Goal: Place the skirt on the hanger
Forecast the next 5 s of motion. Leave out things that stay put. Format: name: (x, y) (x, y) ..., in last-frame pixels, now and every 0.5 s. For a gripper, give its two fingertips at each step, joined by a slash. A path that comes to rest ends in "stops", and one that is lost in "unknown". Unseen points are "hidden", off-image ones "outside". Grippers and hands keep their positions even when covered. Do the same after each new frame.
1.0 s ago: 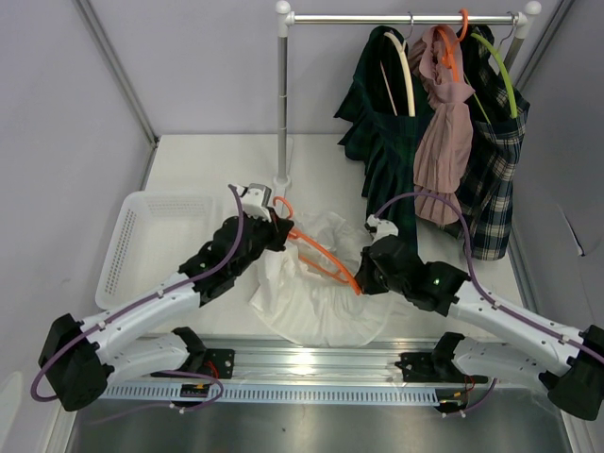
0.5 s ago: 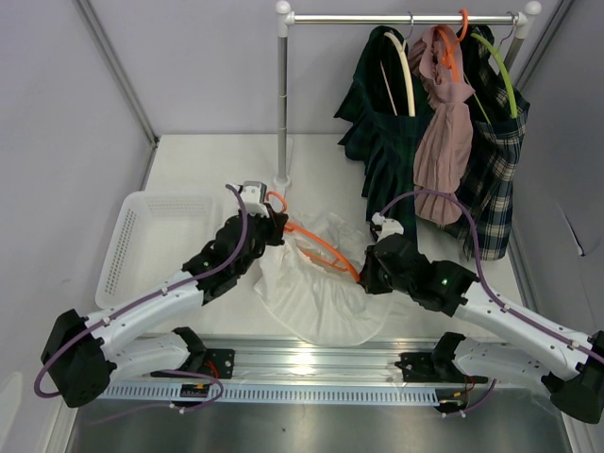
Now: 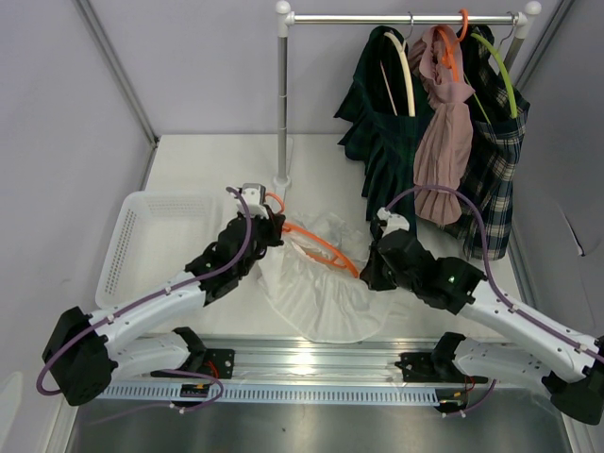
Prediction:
white ruffled skirt: (326, 283) (328, 276) (327, 257) (333, 266) (339, 275) (346, 276) (350, 278) (354, 276) (356, 253) (355, 164) (343, 118)
orange plastic hanger: (306, 239) (303, 233) (302, 218) (309, 218) (316, 218) (320, 213) (324, 213) (333, 211) (343, 187) (358, 97) (359, 52)
robot's left gripper: (281, 215)/(281, 215) (279, 210)/(279, 210) (288, 199)/(288, 199) (307, 199)/(307, 199) (317, 205)/(317, 205) (322, 197)/(322, 197) (328, 199)/(328, 199) (332, 196)/(336, 198) (302, 151)/(325, 161) (223, 163)/(242, 172) (217, 188)/(236, 196)
robot's right gripper: (363, 275)/(363, 275) (355, 260)/(355, 260) (342, 233)/(342, 233) (334, 220)/(334, 220) (334, 233)/(342, 231) (345, 231)/(360, 222) (329, 238)/(347, 227) (343, 231)/(346, 230) (355, 217)/(358, 216) (367, 121)/(370, 121) (358, 75)/(361, 75)

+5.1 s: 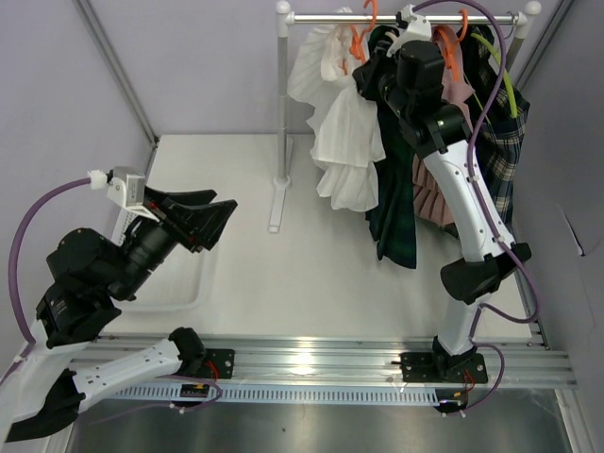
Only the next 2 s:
white ruffled skirt: (340, 111) (345, 116) (348, 120) stops
robot's left gripper: (217, 191)/(236, 199) (218, 194)/(236, 202) (222, 195)/(242, 204) (230, 198)/(250, 207) (248, 217)/(268, 225)
robot's right gripper: (358, 72)/(361, 72) (354, 78)/(357, 78) (347, 80)/(381, 87) (392, 133)/(427, 137) (404, 223)/(436, 227)

